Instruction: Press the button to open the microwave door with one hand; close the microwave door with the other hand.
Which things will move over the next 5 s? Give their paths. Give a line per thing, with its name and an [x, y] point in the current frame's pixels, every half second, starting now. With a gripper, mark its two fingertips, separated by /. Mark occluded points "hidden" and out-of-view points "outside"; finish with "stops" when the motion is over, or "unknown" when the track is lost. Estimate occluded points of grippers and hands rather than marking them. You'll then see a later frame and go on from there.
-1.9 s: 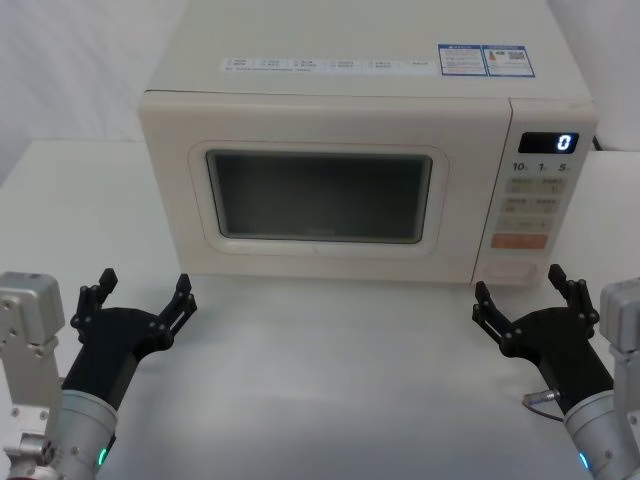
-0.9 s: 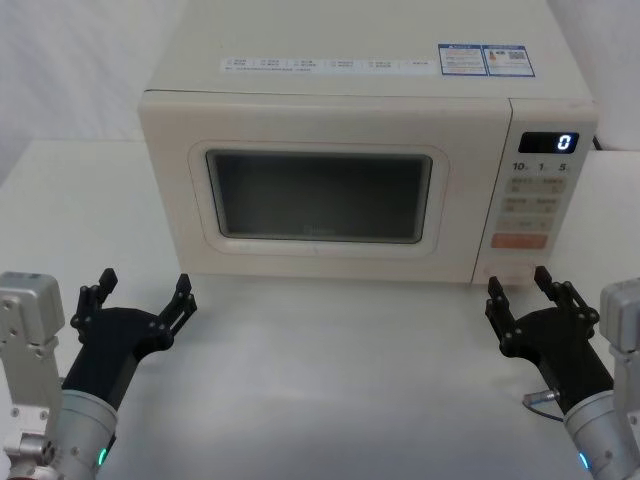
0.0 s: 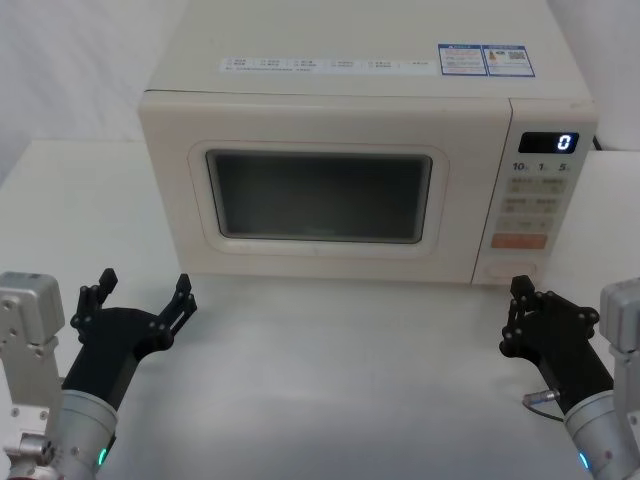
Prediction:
right gripper: [516, 278]/[524, 277] [516, 274]/[524, 273] [509, 279]/[517, 278] [499, 279]/[507, 278] [499, 280]/[507, 279] [500, 278]/[508, 277] [512, 270]/[520, 270] [519, 266]/[527, 266] [516, 265]/[524, 265] [512, 264]/[520, 264] [506, 261]/[514, 261]

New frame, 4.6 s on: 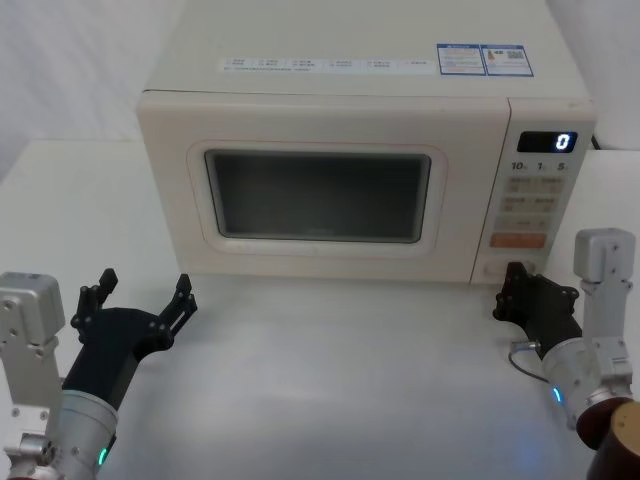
cream microwave door: [324, 186] [320, 186] [316, 185] [324, 218] [308, 253] [301, 263] [297, 266] stops
right gripper: [511, 263]/[519, 263] [505, 260]/[513, 260] [499, 259]/[508, 259] [494, 262]/[503, 261] [503, 263]/[512, 263] [518, 263]/[526, 263] [534, 263]/[542, 262] [574, 234]/[583, 232] [613, 201]/[622, 199] outside outside

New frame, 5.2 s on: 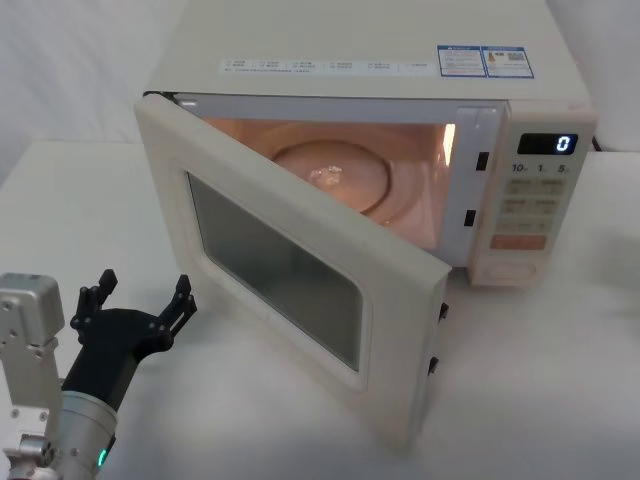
left gripper: [110, 272]/[184, 277] [110, 272]/[184, 277] [110, 271]/[184, 276] [110, 269]/[184, 274] [110, 268]/[184, 273] [110, 269]/[184, 275] [112, 271]/[182, 277] [123, 271]/[171, 274] [137, 275]/[154, 276] [141, 276]/[149, 277] [140, 273]/[148, 275]

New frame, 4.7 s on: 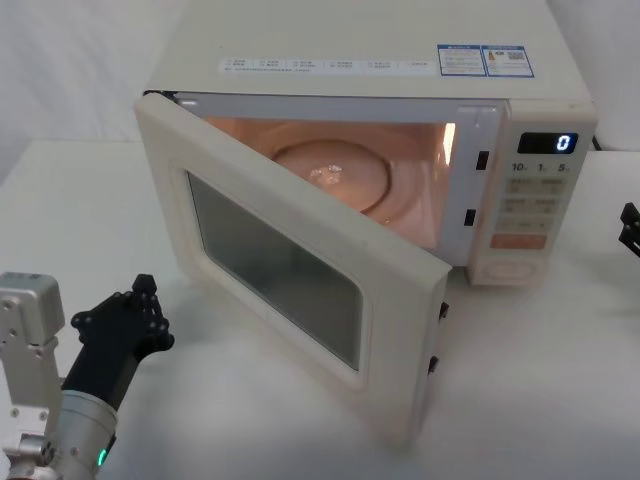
cream microwave door: [296, 267] [296, 267] [296, 267] [296, 267] [296, 267] [303, 262] [315, 245] [325, 221] [326, 210] [328, 199] [328, 195]
left gripper: [142, 276]/[149, 277] [139, 271]/[147, 273] [171, 278]/[179, 282] [237, 277]/[244, 283] [300, 269]/[307, 278] [361, 262]/[367, 271] [397, 235]/[404, 243] [398, 197]/[405, 204] [434, 171]/[442, 178] [471, 145]/[478, 153] [475, 144]/[482, 152]

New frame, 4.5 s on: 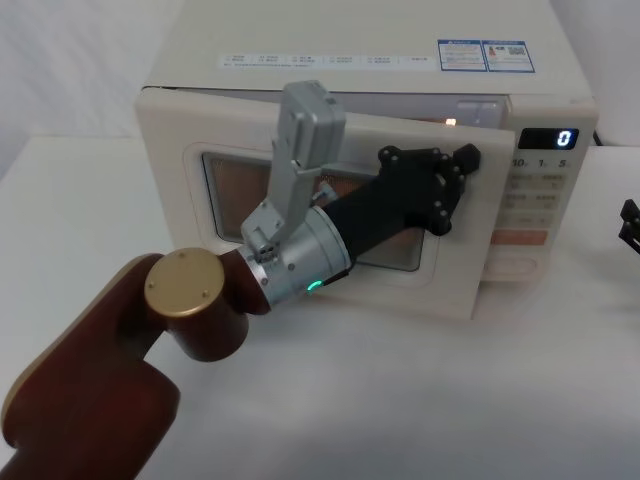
cream microwave door: [328, 199] [328, 195] [327, 192] [327, 188] stops
left gripper: [471, 145]/[478, 153] [475, 144]/[482, 152] [480, 142]/[486, 150] [484, 141]/[490, 149] [483, 134]/[489, 142] [475, 154]/[482, 162] [421, 189]/[429, 195] [303, 203]/[311, 208] [173, 213]/[182, 215] [74, 228]/[83, 229] [67, 246]/[75, 247]

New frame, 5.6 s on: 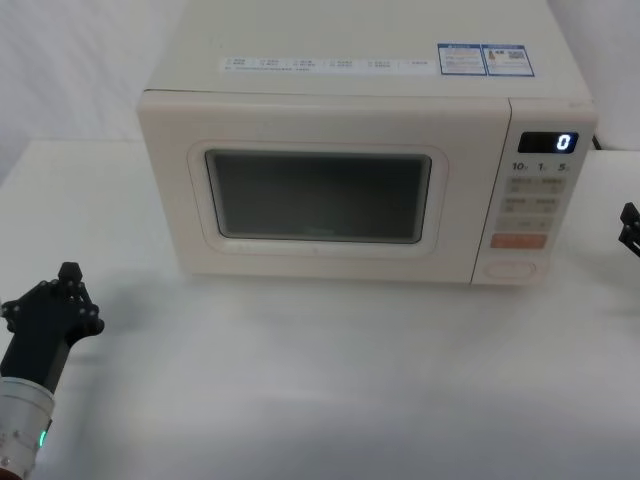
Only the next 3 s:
left gripper: [67, 264]/[75, 264] [71, 266]/[79, 266] [69, 264]/[81, 264] [54, 262]/[96, 264] [40, 260]/[111, 264] stops

